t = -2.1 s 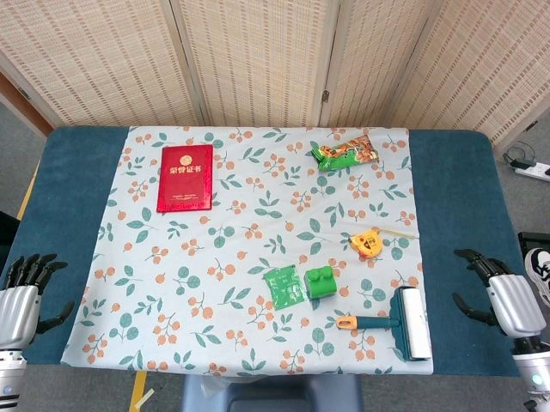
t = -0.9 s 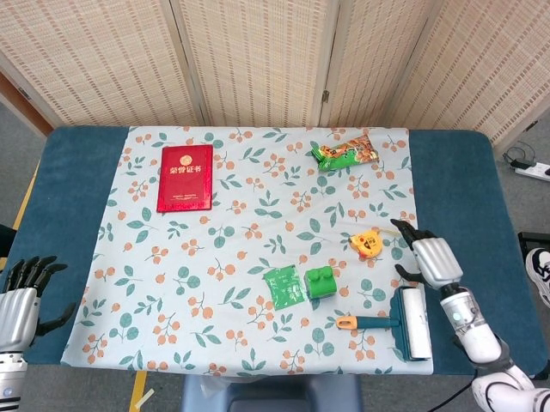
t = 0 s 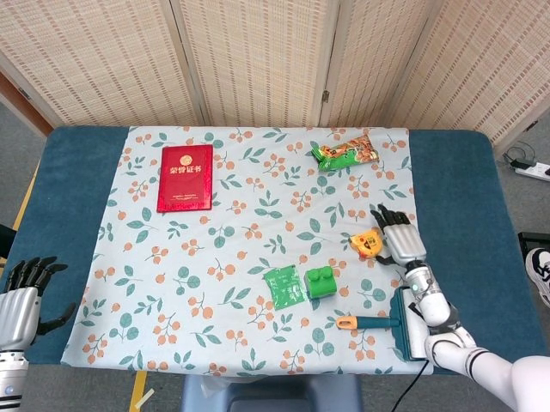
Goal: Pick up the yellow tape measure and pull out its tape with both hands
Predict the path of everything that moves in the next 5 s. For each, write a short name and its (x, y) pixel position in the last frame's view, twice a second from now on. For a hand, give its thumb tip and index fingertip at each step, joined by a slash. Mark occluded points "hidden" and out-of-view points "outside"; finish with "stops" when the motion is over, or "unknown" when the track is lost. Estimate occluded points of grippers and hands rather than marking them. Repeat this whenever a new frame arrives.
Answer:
yellow tape measure: (366, 244) (355, 228) (352, 215) (351, 208) (350, 202) (349, 202) (347, 210) (343, 222) (340, 226) (339, 226) (334, 227)
left robot hand: (74, 305)/(67, 266) (73, 305)/(66, 267) (71, 309)/(64, 271) (70, 312)/(63, 274) (70, 312)/(62, 275) (66, 316)/(58, 278) (67, 317)/(59, 278) (70, 316)/(62, 277) (69, 317)/(61, 277) (67, 318)/(58, 276) (79, 306)/(70, 264)
right robot hand: (376, 257)/(371, 211) (363, 241)/(361, 194) (363, 216)/(363, 167) (361, 208)/(362, 160) (358, 223)/(354, 178) (356, 212)/(348, 179) (347, 221)/(337, 191) (353, 235)/(341, 199) (352, 239)/(339, 204) (342, 238)/(330, 209) (334, 240)/(326, 213)

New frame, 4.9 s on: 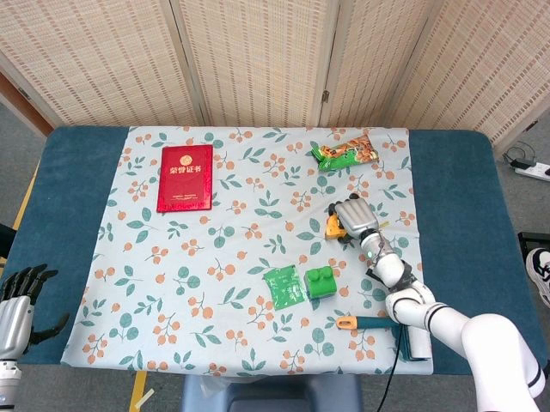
yellow tape measure: (338, 227) (317, 228) (281, 225) (257, 226) (242, 229) (233, 231) (232, 233) (238, 233) (241, 232) (245, 232) (262, 231)
left robot hand: (68, 314)/(58, 272) (121, 271)/(118, 229) (179, 253)/(180, 205) (211, 245)/(217, 195) (222, 246)/(232, 196) (229, 246)/(240, 196) (232, 245)/(242, 195) (229, 241)/(238, 198) (227, 237)/(232, 217) (223, 233)/(225, 228) (206, 223)/(207, 218)
right robot hand: (339, 239)/(330, 213) (315, 243)/(310, 214) (278, 240)/(275, 209) (253, 241)/(251, 209) (239, 244)/(236, 213) (231, 246)/(229, 214) (232, 250)/(229, 216) (234, 249)/(231, 217) (237, 248)/(234, 215) (240, 246)/(238, 214) (259, 245)/(256, 214)

